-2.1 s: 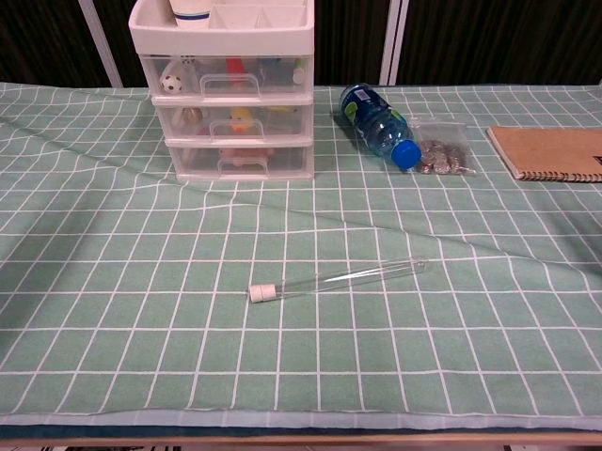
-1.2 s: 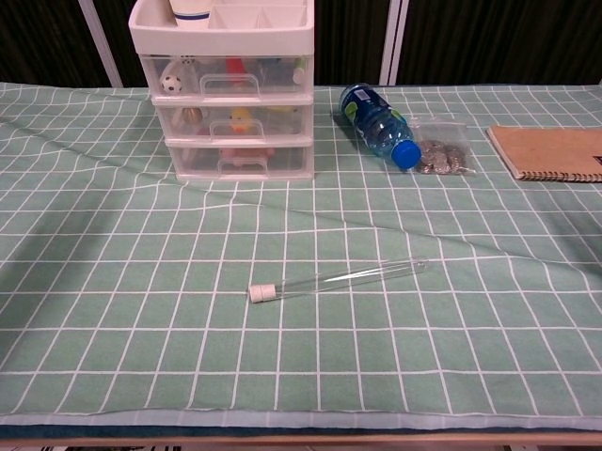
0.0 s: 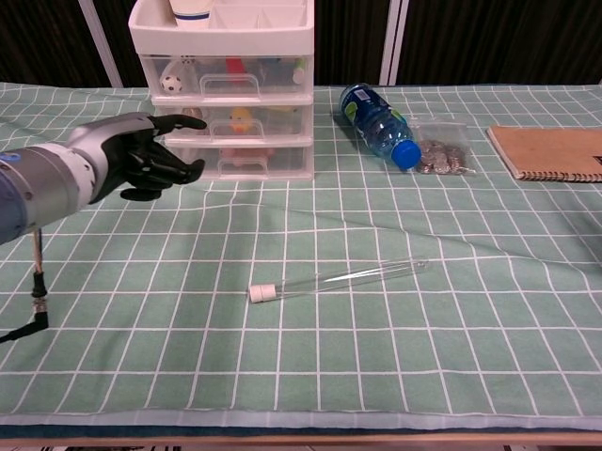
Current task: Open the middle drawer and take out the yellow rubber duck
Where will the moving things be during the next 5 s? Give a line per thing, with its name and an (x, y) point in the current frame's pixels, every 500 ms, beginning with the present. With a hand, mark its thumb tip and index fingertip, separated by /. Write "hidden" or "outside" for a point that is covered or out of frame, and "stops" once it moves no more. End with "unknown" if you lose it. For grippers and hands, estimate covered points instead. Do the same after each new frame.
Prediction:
yellow rubber duck: (242, 120) (242, 120) (242, 120) (245, 120) (249, 121) (253, 124) (253, 129) stops
clear plastic drawer: (238, 113) (238, 113) (238, 113) (241, 113) (245, 113) (249, 116) (249, 120) stops
black and silver robot hand: (200, 163)/(204, 125) (245, 165)/(241, 134) (259, 162)/(252, 135) (271, 161)/(263, 136) (274, 161)/(270, 139) (276, 163)/(276, 143) (270, 168)/(277, 151) (266, 167)/(280, 153) (264, 142)/(281, 125) (246, 118)/(263, 100) (223, 125)/(237, 111)

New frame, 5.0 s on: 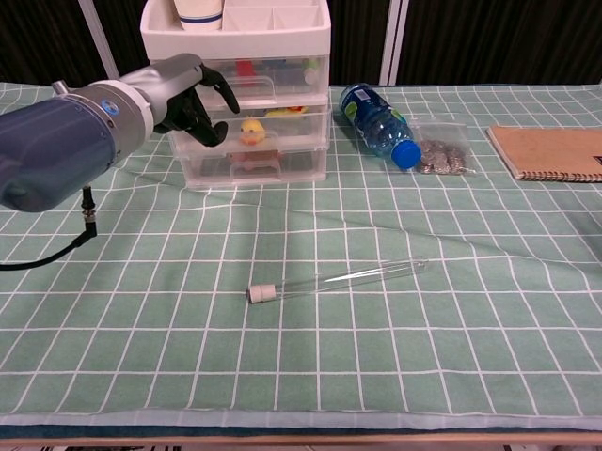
yellow rubber duck: (252, 132) (251, 135) (250, 148) (257, 160) (258, 172) (255, 184) (261, 189) stops
clear plastic drawer: (248, 123) (249, 127) (248, 140) (256, 150) (258, 160) (255, 172) (259, 177) stops
white plastic drawer cabinet: (243, 86) (243, 86) (243, 86) (250, 87) (255, 90) (258, 93) (263, 96) stops
black and silver robot hand: (223, 125)/(237, 111) (217, 138)/(229, 133) (215, 149)/(226, 151) (220, 162)/(231, 163) (219, 174)/(231, 176) (212, 186)/(224, 189) (224, 209)/(234, 193) (236, 198)/(255, 145) (239, 161)/(275, 121) (231, 168)/(276, 139) (234, 185)/(280, 160)

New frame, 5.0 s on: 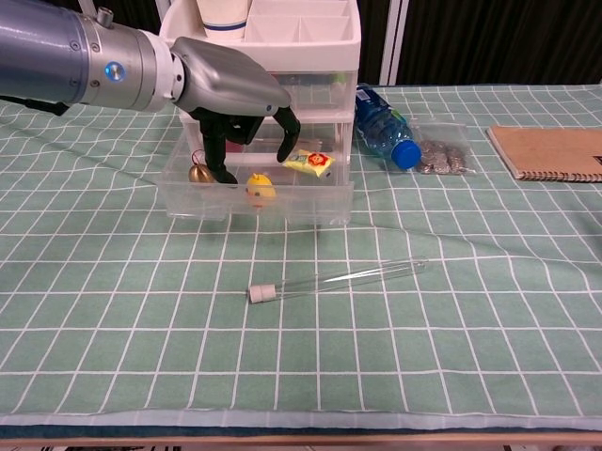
yellow rubber duck: (261, 190) (265, 191) (266, 193) (274, 170) (262, 126) (151, 151) (88, 216) (113, 249) (130, 266) (132, 274) (132, 276)
black and silver robot hand: (234, 185)/(280, 160) (249, 194)/(288, 179) (250, 195)/(277, 185) (258, 175)/(284, 162) (245, 132)/(274, 114) (133, 160)/(162, 137) (72, 224)/(97, 203) (97, 256)/(120, 235) (116, 274)/(136, 251) (118, 281)/(140, 249) (93, 250)/(132, 180)

